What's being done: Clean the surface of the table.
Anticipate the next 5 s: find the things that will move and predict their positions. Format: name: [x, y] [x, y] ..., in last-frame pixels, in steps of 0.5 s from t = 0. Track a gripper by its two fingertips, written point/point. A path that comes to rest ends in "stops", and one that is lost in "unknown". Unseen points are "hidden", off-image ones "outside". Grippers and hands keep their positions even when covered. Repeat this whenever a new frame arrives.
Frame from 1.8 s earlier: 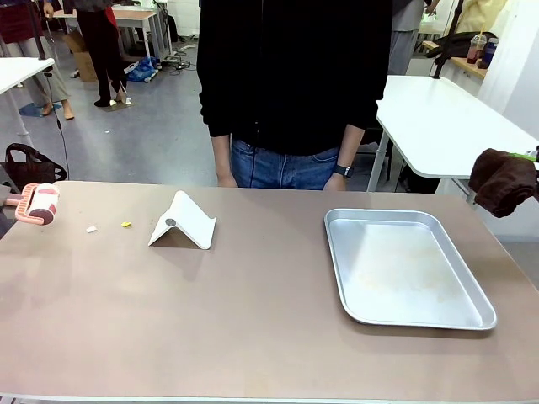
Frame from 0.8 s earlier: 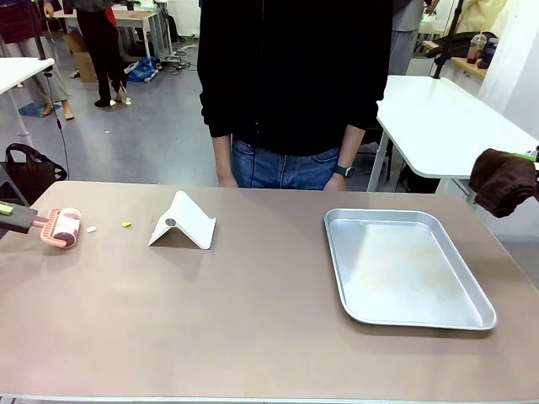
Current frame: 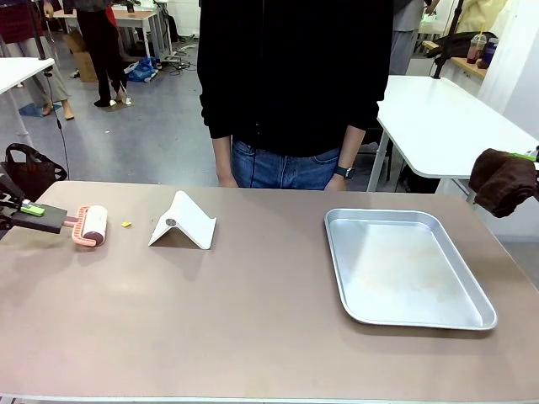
pink lint roller with black handle: [68, 223] [89, 220] [102, 218] [98, 205] [53, 215] [14, 241] [13, 245] [12, 249] [14, 248] [82, 206] [139, 195]
brown folded towel: [503, 182] [503, 182] [503, 182] [503, 182] [503, 182] [503, 182] [503, 182] [503, 182] [501, 182] [414, 191] [347, 228]
robot's left gripper: [40, 216]/[37, 223] [67, 213]/[64, 220] [87, 211]/[84, 218] [79, 201]/[77, 208] [10, 183]/[13, 191] outside outside outside outside [32, 191]/[35, 200] [133, 162]/[128, 170]
robot's right gripper: [509, 164]/[511, 157] [509, 164]/[511, 157] [509, 164]/[511, 157] [509, 164]/[511, 157] [509, 164]/[511, 157] [509, 164]/[511, 157] [509, 164]/[511, 157] [509, 164]/[511, 157] [507, 164]/[509, 158] [420, 165]/[421, 158] [337, 216]/[335, 210]

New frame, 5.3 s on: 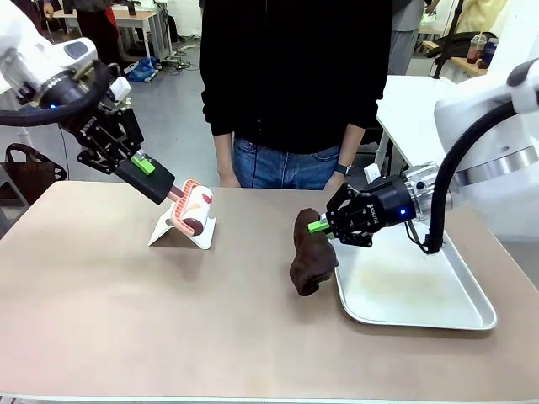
pink lint roller with black handle: [169, 195] [171, 190] [179, 191] [183, 192] [184, 197] [186, 203] [189, 207] [189, 209] stops
brown folded towel: [312, 253] [316, 251] [302, 257] [294, 261] [293, 265] [292, 267] [291, 268] [291, 269] [291, 270] [295, 271] [299, 272]
robot's left gripper: [151, 173]/[144, 180] [155, 171]/[148, 177] [165, 171]/[158, 176] [172, 176]/[164, 180] [174, 178]/[166, 181] [178, 183]/[170, 186] [182, 187]/[174, 191] [186, 191]/[177, 194] [194, 182]/[162, 194] [188, 179]/[156, 190] [165, 165]/[128, 179]
robot's right gripper: [312, 235]/[310, 230] [314, 233]/[311, 228] [305, 233]/[302, 228] [293, 247]/[289, 243] [295, 249]/[291, 245] [294, 253]/[291, 250] [292, 254]/[289, 250] [292, 255]/[288, 251] [304, 262]/[282, 238] [306, 262]/[283, 236] [325, 248]/[295, 224]

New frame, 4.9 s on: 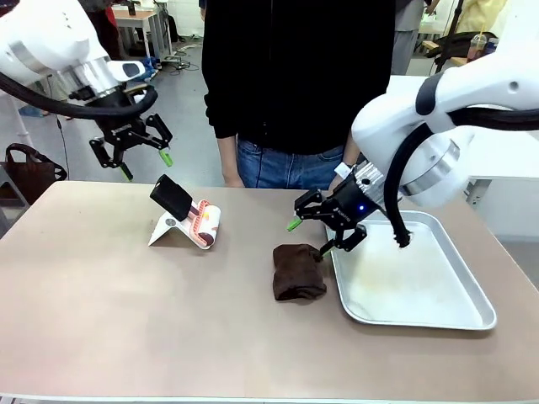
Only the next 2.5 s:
robot's left gripper: [170, 167]/[134, 181] [143, 162]/[108, 181] [102, 176]/[77, 206] [54, 154]/[51, 195] [28, 134]/[37, 179] [33, 135]/[40, 180]
robot's right gripper: [319, 253]/[290, 228] [350, 236]/[321, 208] [411, 244]/[393, 202] [456, 240]/[457, 190] [458, 216]/[473, 166] [457, 219]/[471, 170]

